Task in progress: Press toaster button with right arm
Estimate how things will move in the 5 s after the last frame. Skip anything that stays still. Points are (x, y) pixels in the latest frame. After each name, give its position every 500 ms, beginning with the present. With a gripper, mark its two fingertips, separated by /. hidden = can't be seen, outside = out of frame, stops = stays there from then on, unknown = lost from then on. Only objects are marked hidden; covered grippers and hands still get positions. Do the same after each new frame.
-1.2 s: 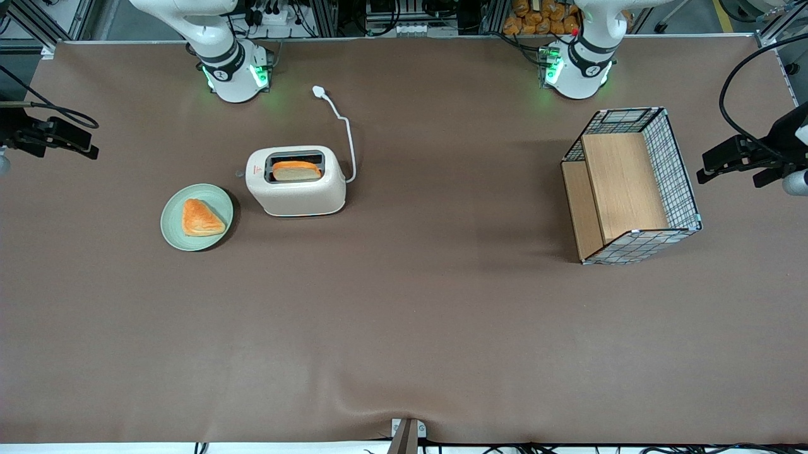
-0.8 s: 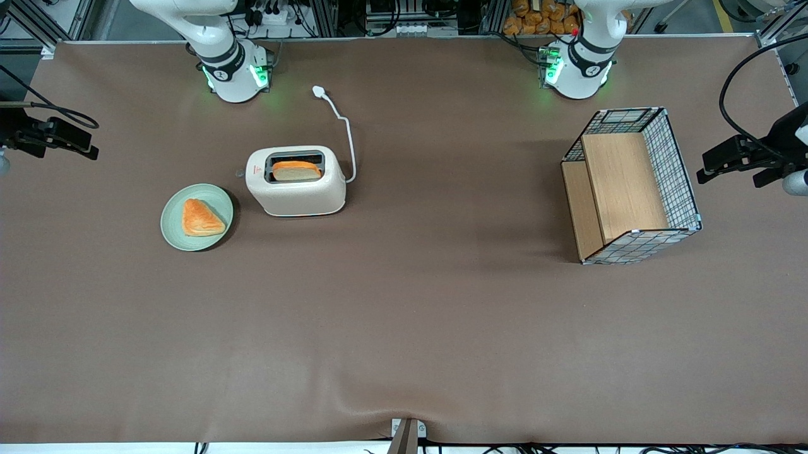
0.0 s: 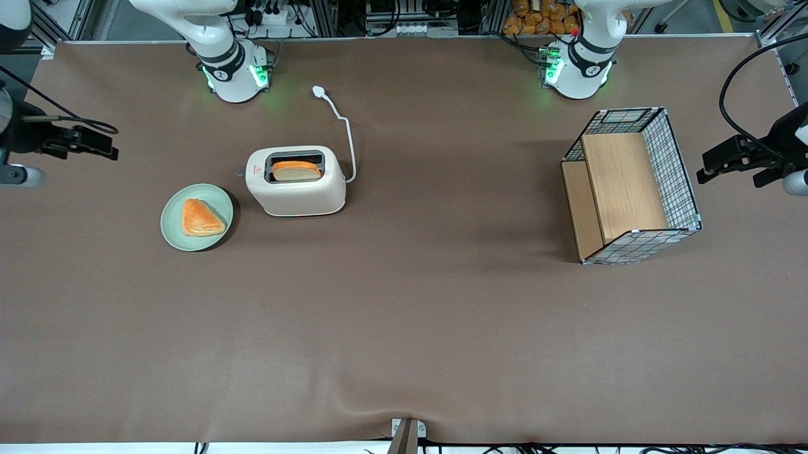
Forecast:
gripper: (70, 154)/(116, 155) (106, 155)/(146, 154) (145, 152)/(168, 151) (188, 156)/(188, 156) (205, 157)/(205, 157) (218, 163)/(218, 163) (229, 166)/(229, 166) (236, 171)/(236, 171) (240, 170)/(240, 170) stops

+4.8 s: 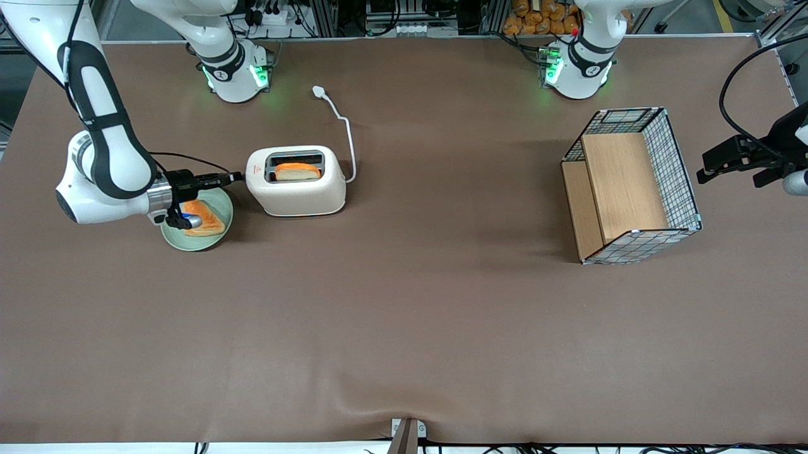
gripper: (241, 175)/(241, 175) (244, 179)/(244, 179) (246, 181)/(246, 181) (245, 182)/(245, 182) (220, 194)/(226, 193) (166, 200)/(189, 191) (133, 181)/(168, 167) (109, 173)/(151, 161) (50, 165)/(97, 161) (37, 150)/(85, 150) (38, 142)/(86, 146)

